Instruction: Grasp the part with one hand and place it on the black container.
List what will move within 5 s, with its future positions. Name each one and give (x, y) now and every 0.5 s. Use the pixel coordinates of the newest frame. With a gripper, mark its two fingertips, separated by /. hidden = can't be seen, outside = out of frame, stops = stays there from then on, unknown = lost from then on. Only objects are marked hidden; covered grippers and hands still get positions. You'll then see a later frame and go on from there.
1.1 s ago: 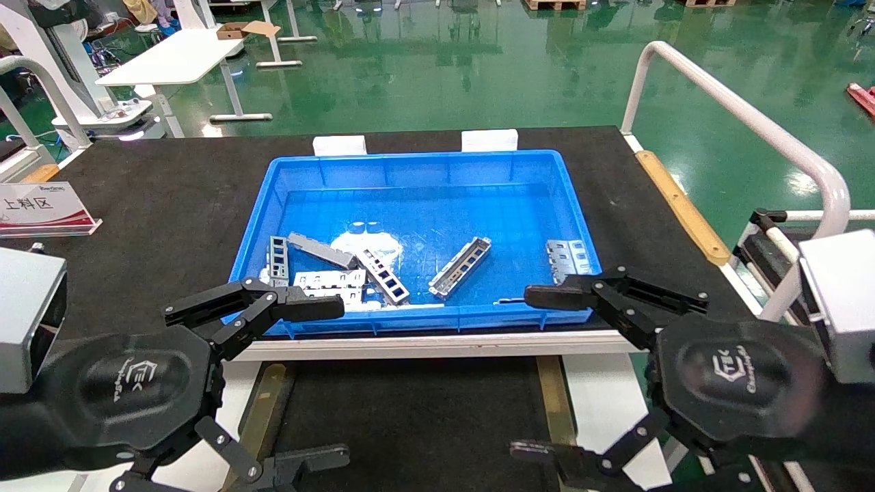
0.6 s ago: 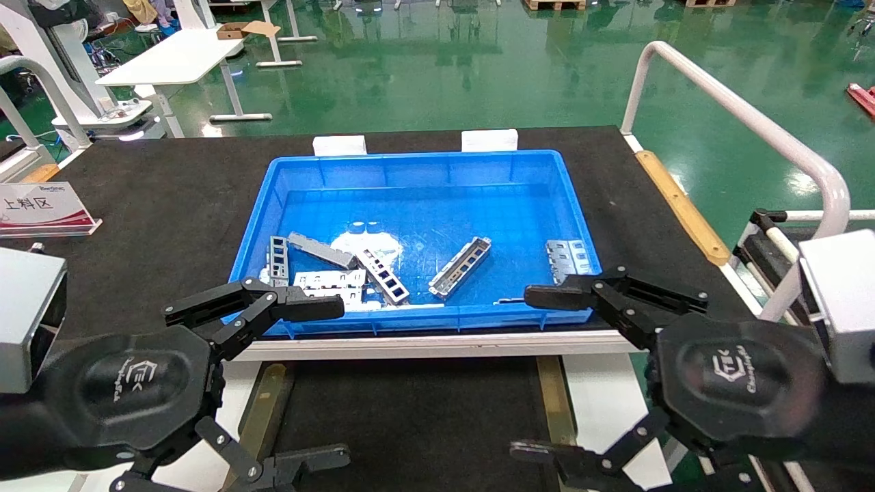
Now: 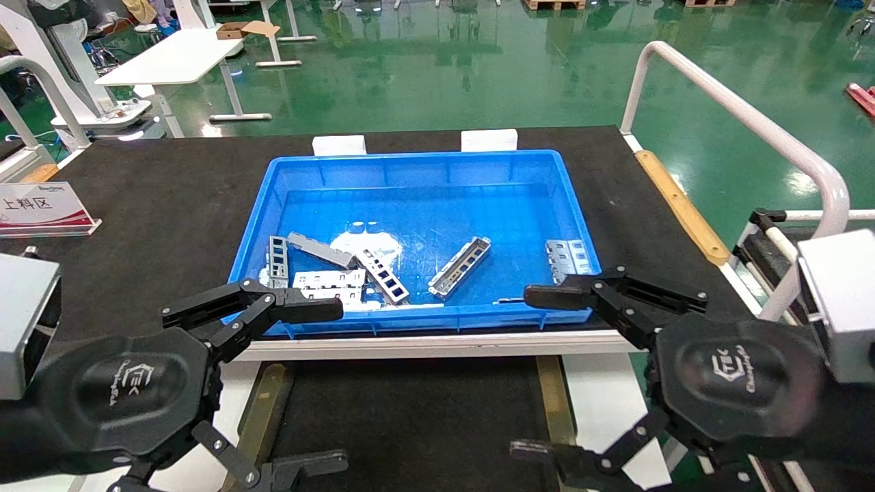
perforated silver metal bracket: (459, 267) (459, 267) (459, 267) (459, 267) (459, 267) (459, 267) (458, 265) (460, 248) (470, 224) (495, 230) (460, 369)
robot's left gripper: (339, 427)/(335, 313) (398, 341)/(378, 269) (458, 265)/(428, 221) (469, 269)/(438, 232) (458, 276)/(426, 243) (457, 284)/(427, 255) (456, 279)/(437, 261) (456, 274)/(446, 265) (456, 226)/(446, 219) (486, 241)/(477, 232) (439, 384)/(432, 372)
robot's right gripper: (569, 436)/(570, 317) (569, 436)/(570, 316) (569, 436)/(570, 316) (569, 436)/(570, 316) (569, 436)/(570, 317) (563, 428)/(565, 322) (551, 404)/(554, 337) (546, 379)/(546, 358) (545, 371)/(545, 365) stops

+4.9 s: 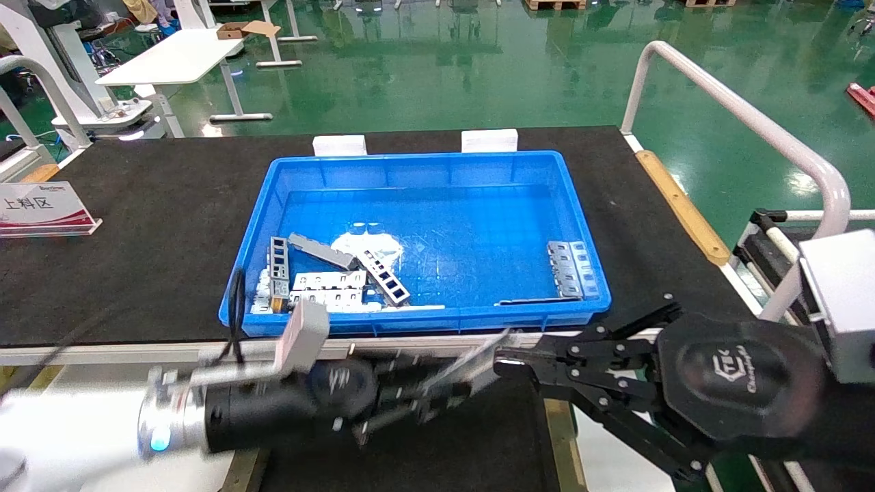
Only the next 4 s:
perforated silver metal bracket: (468, 366) (431, 382) (394, 397) stops
robot's left gripper: (451, 358)/(445, 345) (400, 421)/(391, 414) (386, 408)/(376, 406) (391, 399)/(382, 399) (394, 399)/(384, 400) (397, 400)/(385, 401) (411, 408)/(386, 400) (428, 446)/(396, 409) (448, 456)/(417, 396)
robot's right gripper: (545, 371)/(545, 365) (545, 371)/(545, 365) (545, 371)/(545, 365) (545, 371)/(545, 365) (545, 371)/(545, 365) (545, 375)/(546, 361) (548, 395)/(550, 344) (560, 422)/(562, 325) (569, 436)/(570, 317)

